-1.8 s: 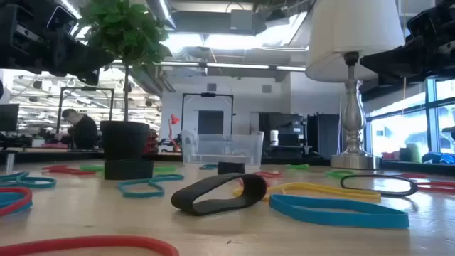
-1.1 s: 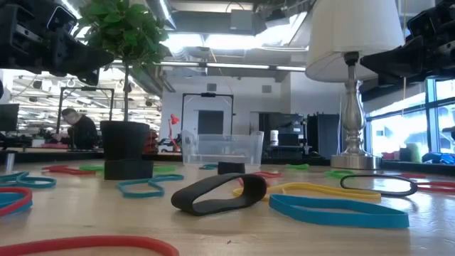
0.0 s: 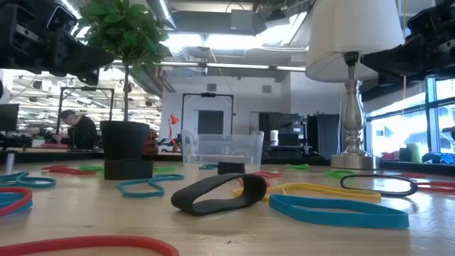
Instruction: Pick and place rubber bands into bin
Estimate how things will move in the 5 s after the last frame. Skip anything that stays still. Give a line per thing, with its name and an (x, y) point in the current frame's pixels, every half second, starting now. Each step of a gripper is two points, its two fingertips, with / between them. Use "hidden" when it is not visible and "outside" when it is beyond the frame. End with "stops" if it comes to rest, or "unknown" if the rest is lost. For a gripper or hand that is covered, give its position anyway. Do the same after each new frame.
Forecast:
green rubber band: (297, 167) (297, 167) (297, 167) (298, 167) (299, 167) (300, 167) (274, 154) (241, 138) (214, 128) (217, 148) (212, 161)
robot's right gripper: (362, 58)/(361, 59) (359, 32)/(358, 32) (311, 63)/(311, 63) (303, 147)/(311, 147) (296, 163)/(313, 164) (307, 172)/(308, 172) (279, 98)/(279, 98) (220, 75)/(220, 75) (220, 133)/(220, 133) (219, 142)/(225, 142) (216, 141)/(226, 142)

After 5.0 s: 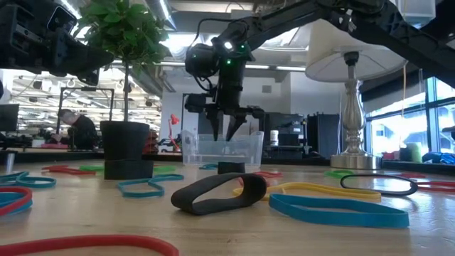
robot's left gripper: (112, 59)/(112, 59) (112, 59)/(112, 59) (114, 49)/(113, 49) (114, 48)/(113, 47) (117, 42)/(117, 42) (155, 67)/(155, 67) (168, 99)/(168, 99) (167, 104)/(167, 104) (158, 118)/(157, 118) (156, 163)/(155, 166) (161, 176)/(161, 176)
robot's right gripper: (216, 141)/(226, 142) (211, 92)/(212, 92) (225, 76)/(226, 76) (273, 78)/(273, 78) (363, 94)/(363, 95) (379, 105)/(378, 106) (378, 104)/(377, 105) (377, 104)/(377, 105) (368, 103)/(368, 104) (363, 102)/(363, 103) (374, 105)/(373, 106)

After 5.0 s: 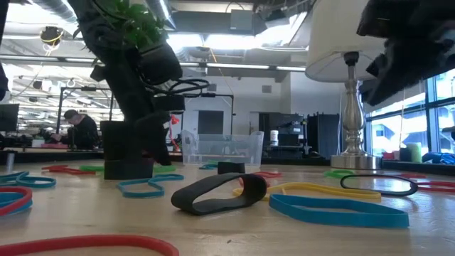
red rubber band: hidden (143, 146) (179, 143) (215, 140) (229, 143) (230, 150) (231, 158) stops
robot's left gripper: (161, 176)/(161, 176) (176, 122)/(176, 122) (219, 65)/(219, 65) (240, 104)/(240, 104) (234, 146)/(236, 146) (237, 137)/(241, 138) (242, 104)/(245, 103) (223, 97)/(223, 96) (165, 121)/(165, 121) (129, 112)/(129, 112) (118, 109)/(118, 109)
robot's right gripper: (374, 105)/(373, 106) (405, 103)/(404, 103) (396, 84)/(395, 85) (375, 86)/(375, 86) (357, 91)/(357, 91) (349, 95)/(349, 95) (349, 91)/(349, 92) (355, 86)/(355, 86) (336, 62)/(336, 62) (272, 68)/(272, 68) (282, 110)/(283, 111)

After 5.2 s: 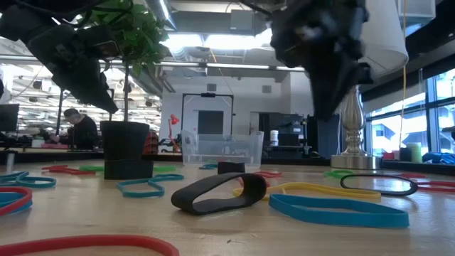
thin black rubber band: (378, 185) (378, 185) (325, 142) (273, 99) (231, 75) (237, 124) (239, 148) (239, 153) (238, 158) stops
robot's left gripper: (116, 111)/(116, 111) (115, 110)/(115, 110) (113, 110)/(113, 110) (126, 98)/(126, 98) (136, 98)/(136, 98) (138, 100)/(138, 99) (139, 100)/(139, 99) (136, 99)/(136, 99) (127, 101)/(127, 101) (119, 99)/(119, 99) (117, 84)/(117, 84)
robot's right gripper: (323, 121)/(326, 123) (387, 157)/(385, 158) (398, 199)/(396, 197) (304, 111)/(304, 111) (227, 78)/(227, 78) (235, 139)/(235, 139) (247, 149)/(248, 148) (248, 137)/(251, 137) (229, 86)/(230, 86) (217, 77)/(217, 77) (287, 86)/(287, 86)

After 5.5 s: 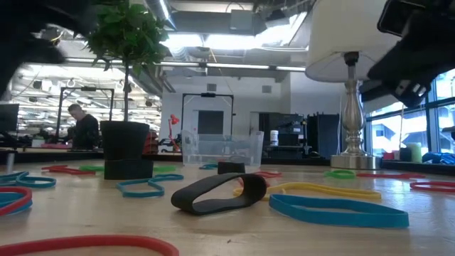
robot's left gripper: outside outside outside outside outside (123, 67)/(123, 67) (216, 88)/(216, 88) (223, 118)/(223, 118) (215, 131)/(217, 131) (224, 109)/(226, 108) (247, 82)/(247, 82)
robot's right gripper: (369, 76)/(369, 76) (378, 69)/(377, 69) (376, 57)/(375, 58) (363, 36)/(363, 37) (364, 37)/(363, 38) (376, 53)/(376, 53) (382, 69)/(382, 69) (334, 93)/(334, 94) (325, 97)/(325, 97) (327, 95)/(327, 96) (341, 87)/(340, 87)

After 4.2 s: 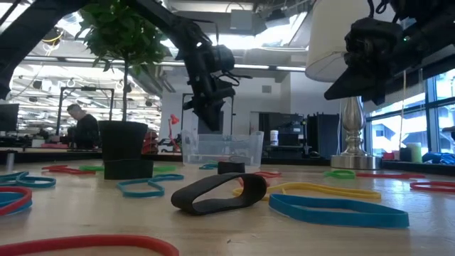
teal rubber band: hidden hidden hidden hidden hidden hidden hidden hidden (249, 65) (236, 95) (233, 127)
robot's left gripper: (214, 131)/(218, 130) (239, 93)/(239, 93) (243, 82)/(243, 82) (193, 110)/(193, 110) (145, 110)/(145, 110) (140, 111)/(140, 111) (137, 111)/(137, 111) (137, 111)/(137, 111) (141, 111)/(141, 111) (149, 106)/(148, 106) (157, 104)/(157, 104)
robot's right gripper: (324, 97)/(324, 97) (337, 94)/(337, 94) (342, 81)/(342, 81) (380, 79)/(380, 79) outside outside outside outside (302, 59)/(302, 59) (232, 76)/(232, 76) (232, 137)/(232, 137)

